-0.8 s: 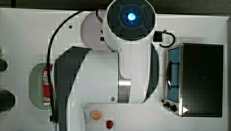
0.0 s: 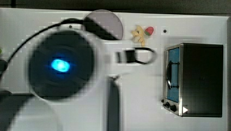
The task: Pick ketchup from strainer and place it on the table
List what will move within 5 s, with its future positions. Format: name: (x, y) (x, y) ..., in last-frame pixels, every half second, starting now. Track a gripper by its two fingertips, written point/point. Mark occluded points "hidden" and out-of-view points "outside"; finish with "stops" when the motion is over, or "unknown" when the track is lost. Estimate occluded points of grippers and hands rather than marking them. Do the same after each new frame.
red ketchup bottle: hidden (49, 85) (49, 85) (49, 85) (49, 85) (46, 83) (39, 80) (31, 76) (70, 60) (110, 45) hidden
gripper: (107, 69)/(85, 52) (51, 77)/(30, 73) (36, 89)/(17, 90) (41, 83)/(23, 84) (55, 86)/(40, 86) (54, 86)/(43, 87) (49, 84)/(38, 83) (37, 82)/(24, 80) (54, 65)/(40, 62) (113, 50)/(101, 44) (143, 57)/(131, 51)

